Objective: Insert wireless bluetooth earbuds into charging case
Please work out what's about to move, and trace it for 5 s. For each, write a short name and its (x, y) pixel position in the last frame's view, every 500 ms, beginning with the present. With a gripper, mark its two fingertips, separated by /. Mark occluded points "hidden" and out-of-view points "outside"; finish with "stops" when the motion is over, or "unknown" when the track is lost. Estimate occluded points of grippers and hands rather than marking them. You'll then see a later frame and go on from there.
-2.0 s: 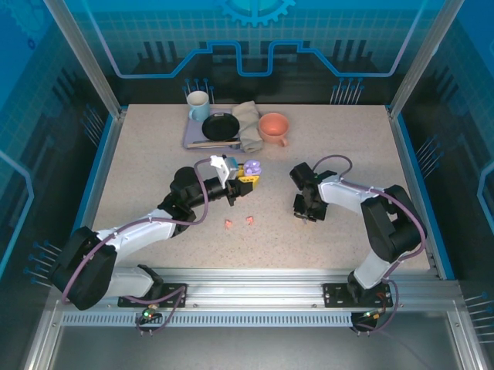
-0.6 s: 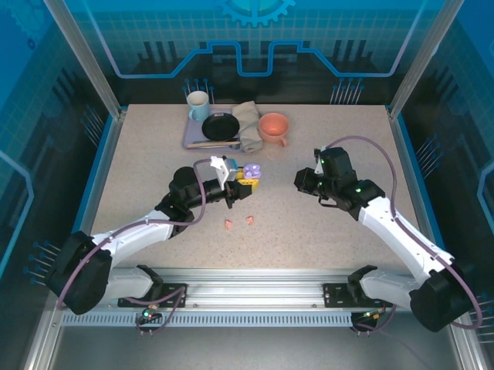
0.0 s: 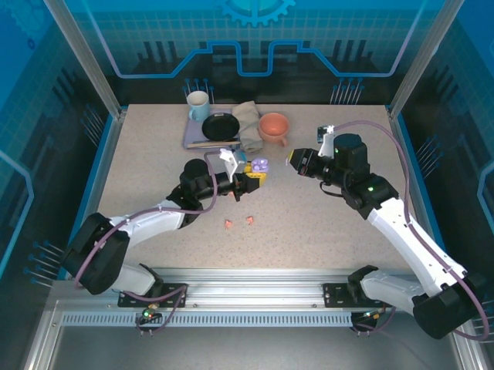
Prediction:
purple charging case: (260, 166) (264, 157) (265, 152) (265, 152) (266, 153) (258, 156) (249, 161) (243, 163) stops
purple earbud: (287, 161) (275, 150) (269, 149) (270, 154) (279, 216) (279, 230) (278, 238) (277, 241) (280, 242) (282, 242) hidden
robot's left gripper: (264, 168)/(266, 173) (270, 160)/(272, 165) (272, 155)/(274, 160) (271, 155)/(273, 160) (271, 155)/(273, 160) (266, 160)/(268, 165) (254, 164)/(257, 169) (248, 165)/(251, 170) stops
robot's right gripper: (293, 151)/(294, 152) (282, 138)/(283, 138) (274, 140)/(275, 140) (276, 140)/(277, 140) (280, 141)/(281, 141) (288, 194)/(300, 198) (276, 227)/(292, 229) (270, 230)/(284, 228) (274, 235)/(285, 233) stops

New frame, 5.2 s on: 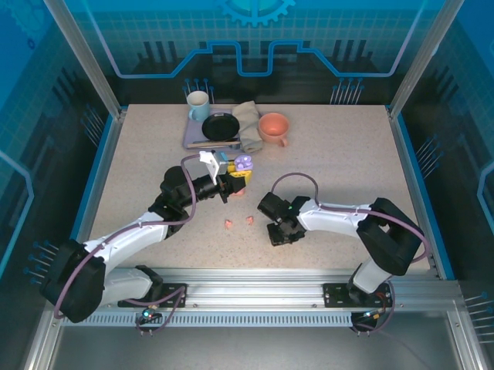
purple charging case: (243, 163) (244, 163) (244, 164) (245, 164) (245, 162) (246, 162) (254, 162) (266, 155) (269, 152) stops
robot's left gripper: (248, 165)/(251, 170) (248, 166)/(251, 170) (249, 166)/(252, 171) (249, 166)/(252, 171) (249, 165)/(252, 169) (250, 165)/(253, 169) (256, 165)/(259, 170) (272, 157)/(274, 162) stops
robot's right gripper: (277, 237)/(285, 236) (280, 235)/(283, 234) (297, 223)/(301, 223) (298, 217)/(302, 217) (298, 217)/(302, 217) (296, 199)/(300, 200) (293, 155)/(298, 156) (283, 138)/(287, 138) (277, 138)/(281, 138) (276, 142)/(280, 142) (277, 143)/(280, 143)

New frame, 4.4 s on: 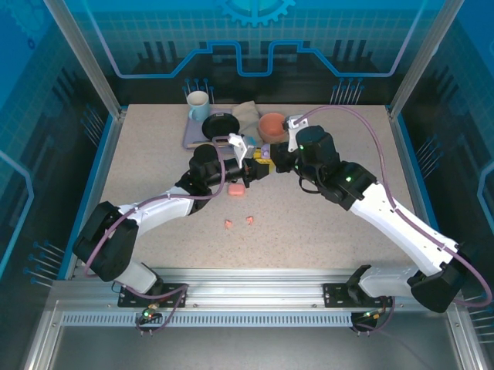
robot's right gripper: (276, 142)/(280, 141) (277, 143)/(280, 143) (274, 144)/(277, 144) (272, 146)/(275, 145) (271, 146)/(279, 145) (268, 145)/(283, 145) (274, 136)/(292, 139) (288, 140)/(296, 143) (278, 142)/(283, 143) (277, 150)/(282, 150) (282, 147)/(294, 149)

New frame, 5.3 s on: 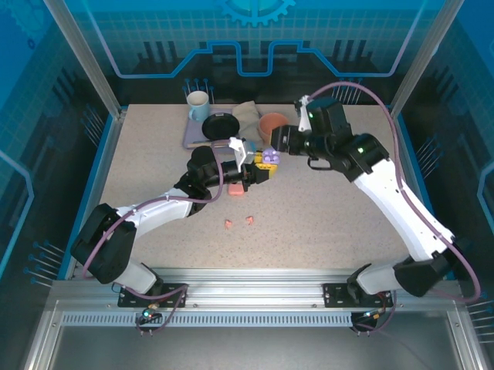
purple charging case: (271, 156) (276, 152) (281, 148) (287, 158) (294, 177) hidden hidden hidden hidden hidden hidden
pink charging case: (236, 189) (236, 189) (236, 189) (236, 189) (236, 189) (236, 189) (236, 189) (236, 189) (236, 189) (236, 189) (252, 194)
robot's left gripper: (276, 160)/(277, 165) (275, 161)/(277, 167) (277, 152)/(279, 157) (298, 167)/(301, 166) (294, 179)/(301, 176) (279, 175)/(300, 170) (216, 145)/(237, 138) (178, 160)/(198, 146) (173, 168)/(190, 152) (175, 171)/(191, 155) (188, 173)/(205, 158)
robot's right gripper: (276, 132)/(289, 135) (273, 141)/(283, 143) (303, 160)/(313, 164) (318, 169)/(328, 175) (316, 172)/(328, 179) (315, 169)/(331, 179) (266, 173)/(287, 176) (233, 177)/(254, 178) (229, 187)/(248, 189) (229, 187)/(246, 189) (241, 189)/(255, 192)

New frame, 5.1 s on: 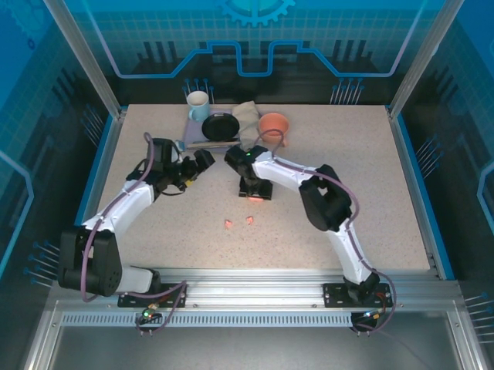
pink charging case: (255, 195) (280, 194) hidden hidden hidden hidden (266, 167) stops
robot's left gripper: (196, 174)/(214, 161) (232, 191)/(250, 183) (260, 193)/(274, 189) (272, 186)/(282, 183) (278, 185)/(282, 184) (280, 182)/(282, 181) (267, 170)/(269, 170) (265, 176)/(268, 176) (261, 172)/(263, 172) stops
robot's right gripper: (250, 192)/(264, 195) (280, 190)/(293, 198) (275, 178)/(285, 190) (274, 175)/(283, 187) (274, 175)/(283, 187) (280, 164)/(291, 181) (285, 156)/(299, 165) (268, 164)/(280, 167) (281, 171)/(290, 175) (279, 169)/(286, 172) (275, 166)/(280, 168)

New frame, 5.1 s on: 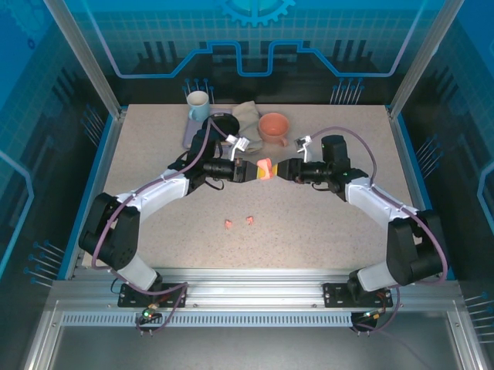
pink charging case: (265, 169) (265, 164) (265, 160) (264, 159) (259, 172) (256, 177) (252, 179) (251, 177) (251, 177) (243, 165) (219, 154)
robot's left gripper: (262, 173)/(264, 173) (263, 171)/(264, 172) (261, 169)/(265, 170) (246, 159)/(256, 161) (240, 176)/(251, 179) (243, 178)/(251, 180) (247, 181)/(252, 181) (248, 184)/(252, 183) (250, 183)/(251, 182) (244, 179)/(245, 179) (223, 155)/(227, 157)
robot's right gripper: (274, 167)/(279, 169) (269, 168)/(273, 170) (270, 167)/(270, 167) (273, 157)/(273, 157) (269, 167)/(269, 167) (264, 172)/(264, 172) (260, 174)/(260, 174) (258, 171)/(258, 171) (258, 170)/(258, 170) (276, 153)/(287, 148) (260, 187)/(273, 187)

